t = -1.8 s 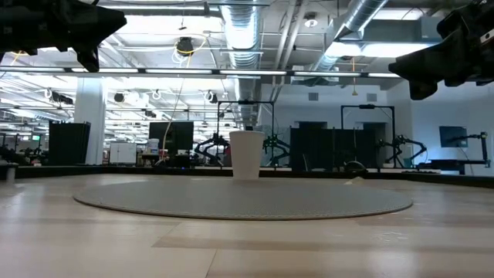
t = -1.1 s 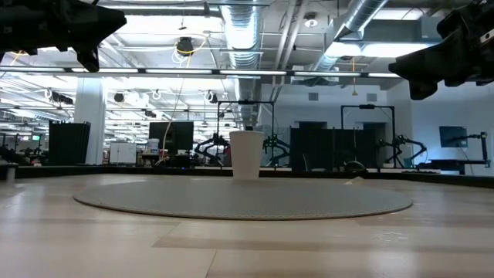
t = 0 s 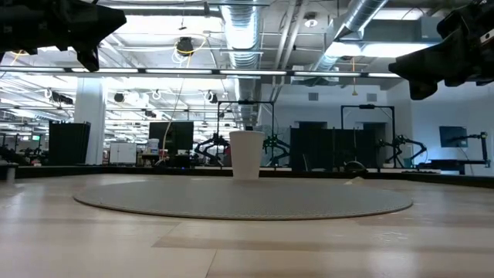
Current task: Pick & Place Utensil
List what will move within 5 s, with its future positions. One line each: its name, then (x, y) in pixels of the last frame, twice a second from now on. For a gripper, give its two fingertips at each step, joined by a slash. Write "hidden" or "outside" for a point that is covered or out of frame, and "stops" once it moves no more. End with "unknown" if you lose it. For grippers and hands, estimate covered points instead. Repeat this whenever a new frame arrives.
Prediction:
white ribbed bowl: hidden hidden hidden hidden hidden hidden hidden hidden hidden (334, 14) (274, 73)
robot's left gripper: (125, 17)/(123, 14) (123, 7)/(121, 3) (123, 7)/(121, 3) (128, 10)/(127, 6) outside outside outside outside outside outside outside
robot's right gripper: (396, 62)/(389, 68) (401, 60)/(393, 66) (409, 56)/(399, 63) (409, 47)/(399, 52) outside outside/(409, 6) outside/(451, 34) outside outside (354, 35)/(354, 36) (278, 98)/(278, 98)

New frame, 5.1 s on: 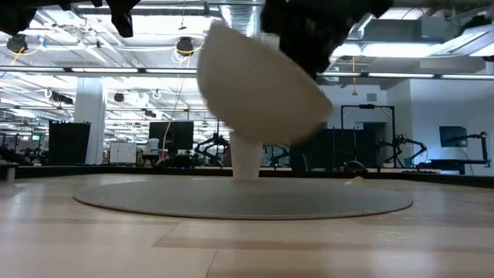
white ribbed bowl: (259, 87) (241, 144) (236, 147) (231, 151) stops
robot's left gripper: outside outside outside outside outside outside outside outside (21, 9)/outside outside outside
robot's right gripper: (267, 106)/(267, 106) (253, 142)/(252, 142) (263, 128)/(260, 131) (275, 10)/(271, 23) outside outside (424, 10)/(409, 24) stops

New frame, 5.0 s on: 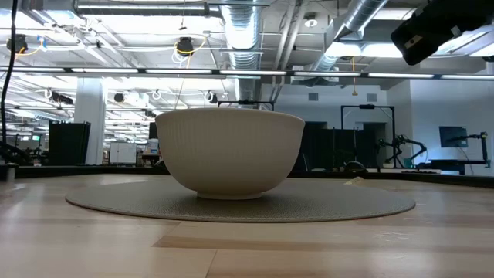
fork with orange handle: hidden hidden hidden hidden hidden hidden (39, 144) (123, 46) (173, 24) (170, 56) (178, 89)
robot's left gripper: outside outside outside outside outside outside outside (137, 23)/(138, 22) (176, 25)/(177, 24) (166, 59)/(168, 59) (185, 109)/(194, 105)
robot's right gripper: (428, 12)/(412, 25) (428, 12)/(412, 25) (428, 12)/(412, 25) (428, 12)/(412, 25) (428, 12)/(412, 25) (428, 12)/(412, 25) (426, 12)/(411, 25) (412, 27)/(397, 39) outside/(391, 11) (409, 12)/(395, 25) (406, 14)/(392, 27)

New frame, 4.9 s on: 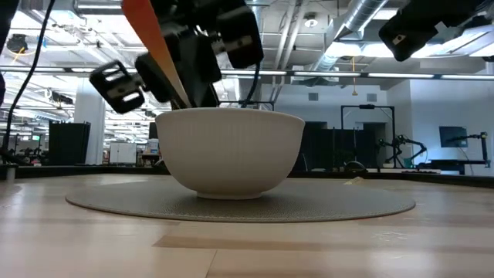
fork with orange handle: (177, 84) (182, 107) stops
green utensil: hidden hidden hidden hidden hidden hidden (479, 210) (442, 98) (319, 53) (236, 64) (213, 98)
robot's left gripper: (181, 101)/(187, 99) (215, 66)/(225, 57) outside outside outside outside outside outside outside outside outside
robot's right gripper: (406, 14)/(392, 26) (407, 16)/(393, 28) (439, 16)/(419, 30) outside outside outside outside (461, 78)/(455, 80) outside (225, 57)/(225, 57) (225, 97)/(225, 97)

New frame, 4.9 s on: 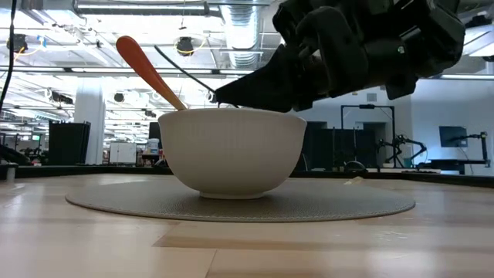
white ribbed bowl: (232, 151) (244, 151) (251, 151) (247, 152) stops
fork with orange handle: (182, 107) (195, 108) (201, 108) (196, 111) stops
green utensil: (212, 90) (214, 120) (215, 135) (210, 140) stops
robot's left gripper: outside outside outside outside outside outside (239, 54)/(241, 50) (251, 115)/(253, 113) (248, 127)/(251, 126) (245, 147)/(248, 146) (251, 119)/(251, 119)
robot's right gripper: (225, 94)/(225, 95) (229, 123)/(229, 123) (232, 130)/(231, 131) (231, 95)/(230, 98) outside/(281, 5) outside/(341, 1) (324, 56)/(319, 60) (319, 63)/(322, 64) (326, 125)/(328, 126) (321, 133)/(323, 134) (321, 133)/(323, 134)

